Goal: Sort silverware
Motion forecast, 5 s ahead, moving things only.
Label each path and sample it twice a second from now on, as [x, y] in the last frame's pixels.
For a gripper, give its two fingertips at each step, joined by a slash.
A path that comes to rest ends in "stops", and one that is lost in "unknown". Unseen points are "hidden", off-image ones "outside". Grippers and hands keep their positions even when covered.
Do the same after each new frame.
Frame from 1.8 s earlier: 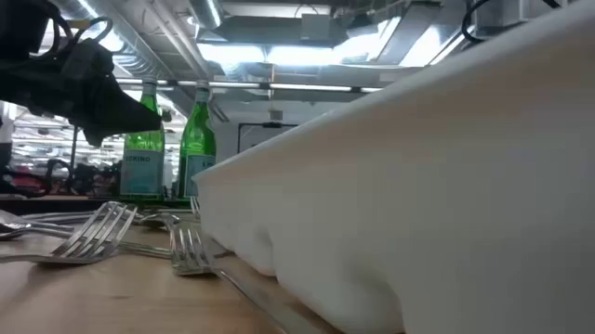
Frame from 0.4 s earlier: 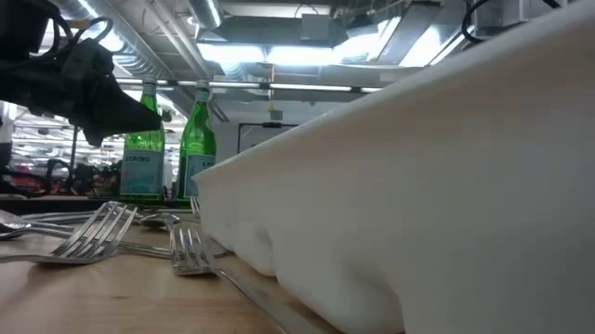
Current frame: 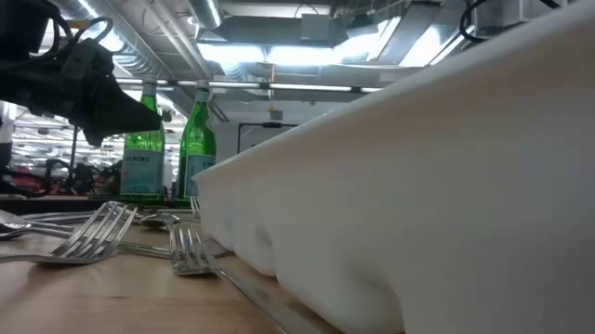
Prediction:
robot's left gripper: [160, 126]/[160, 121] [160, 126]/[161, 120] [169, 64]/[168, 54] [184, 62]/[183, 52] [220, 107]/[229, 91] [222, 159]/[237, 149] [218, 207]/[235, 201] [239, 201]/[257, 194] [233, 214]/[251, 208] [229, 216]/[247, 211] [224, 222]/[242, 218]
robot's right gripper: [504, 157]/[504, 158] [472, 95]/[472, 95] [453, 59]/[453, 60] [453, 44]/[452, 50] [449, 12]/[447, 28] [432, 15]/[437, 27] [425, 6]/[430, 17] stops

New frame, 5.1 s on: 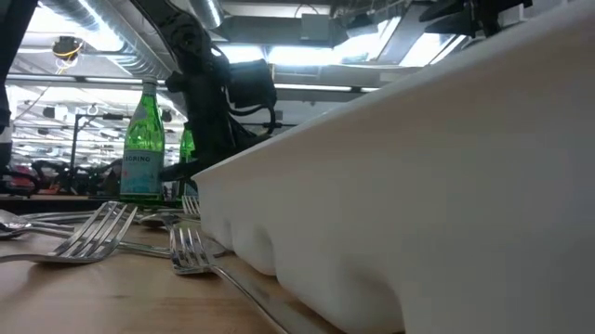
robot's left gripper: [223, 224]/[241, 220] [226, 224]/[230, 223] [234, 215]/[235, 215] [292, 157]/[293, 156] [322, 124]/[323, 122] [317, 183]/[318, 182] [317, 196]/[318, 195] [321, 189]/[327, 182] [311, 133]/[315, 126] [288, 143]/[290, 138] [283, 147]/[285, 142]
robot's right gripper: [422, 10]/[428, 21] [422, 10]/[428, 21] [422, 10]/[428, 21] [422, 11]/[428, 21] [414, 21]/[420, 29] [394, 49]/[401, 56] [410, 105]/[420, 111] [425, 159]/[437, 163] [422, 199]/[436, 204] [427, 207]/[441, 211] [432, 218]/[446, 221]

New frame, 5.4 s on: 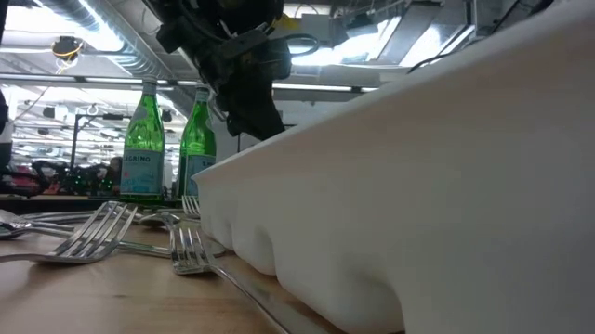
silver fork: hidden hidden hidden hidden hidden hidden hidden [353, 120] [378, 77] [417, 51] [430, 69]
robot's left gripper: [283, 147]/[285, 142] [284, 147]/[285, 142] [284, 146]/[285, 142] [284, 146]/[285, 142] [281, 145]/[283, 140] [254, 128]/[256, 123] [226, 136]/[228, 133] [210, 126]/[213, 122] [207, 95]/[210, 89] [204, 90]/[208, 84] [204, 89]/[209, 83]
robot's right gripper: [449, 223]/[464, 224] [453, 221]/[460, 222] [446, 219]/[451, 219] [430, 215]/[436, 216] [402, 203]/[406, 205] [377, 188]/[381, 190] [337, 140]/[339, 144] [314, 83]/[314, 88] [320, 33]/[318, 40] outside [409, 66]/[402, 70]

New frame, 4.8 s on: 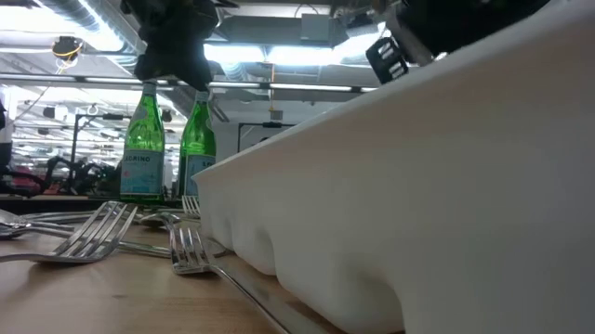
robot's left gripper: [204, 89]/[208, 83] [204, 89]/[209, 83] [204, 90]/[208, 84] [204, 90]/[208, 84] [203, 90]/[207, 84] [196, 109]/[203, 104] [196, 134]/[205, 131] [201, 177]/[211, 175] [203, 200]/[214, 198] [211, 211]/[221, 209] [205, 212]/[215, 211]
robot's right gripper: [397, 14]/[390, 21] [420, 92]/[412, 94] [420, 153]/[410, 153] [397, 174]/[388, 174] [330, 115]/[326, 116] [282, 39]/[283, 40] [304, 27]/[305, 27] [306, 29]/[307, 29] [306, 29]/[307, 30] [313, 16]/[314, 17] [331, 13]/[332, 14]

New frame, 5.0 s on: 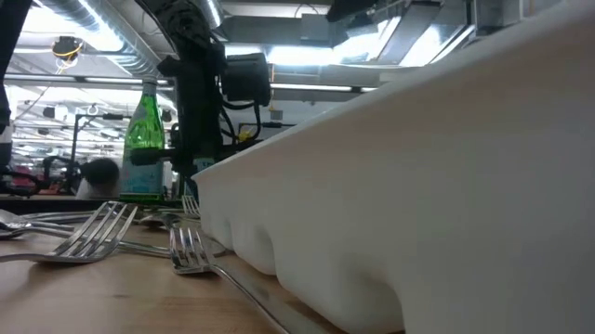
silver fork: [207, 217] [207, 217] [207, 217] [206, 217] [209, 217] hidden [306, 132] [313, 128] hidden hidden hidden
robot's left gripper: [205, 212]/[215, 211] [206, 212]/[216, 210] [206, 212]/[216, 211] [202, 220]/[210, 218] [205, 219]/[206, 219] [233, 194]/[233, 194] [304, 127]/[304, 127] [306, 126]/[306, 125] [302, 174]/[302, 173] [300, 181]/[304, 173] [304, 128]/[307, 119]
robot's right gripper: [331, 13]/[332, 14] [369, 69]/[369, 71] [367, 119]/[368, 120] [367, 125]/[367, 127] [367, 126]/[368, 127] [367, 126]/[368, 127] [367, 126]/[368, 127] [368, 128]/[369, 129] [368, 128]/[370, 129] [379, 140]/[381, 143] [383, 191]/[386, 192]

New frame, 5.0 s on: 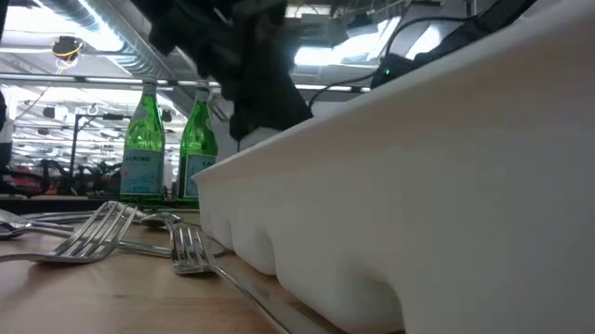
robot's left gripper: [304, 128]/[307, 119] [254, 87]/[255, 82] [193, 77]/[193, 74] [169, 115]/[170, 113] [161, 135]/[162, 132] [161, 135]/[162, 133] [161, 135]/[161, 133] [159, 135]/[160, 132] [158, 135]/[159, 133] stops
robot's right gripper: [383, 191]/[386, 192] [374, 205]/[378, 206] [379, 220]/[382, 220] [377, 214]/[378, 214] [364, 178]/[365, 178] [352, 114]/[352, 115] [412, 111]/[408, 112] [452, 179]/[448, 180] [458, 201]/[441, 202] [432, 136]/[421, 150] [301, 73]/[302, 91]

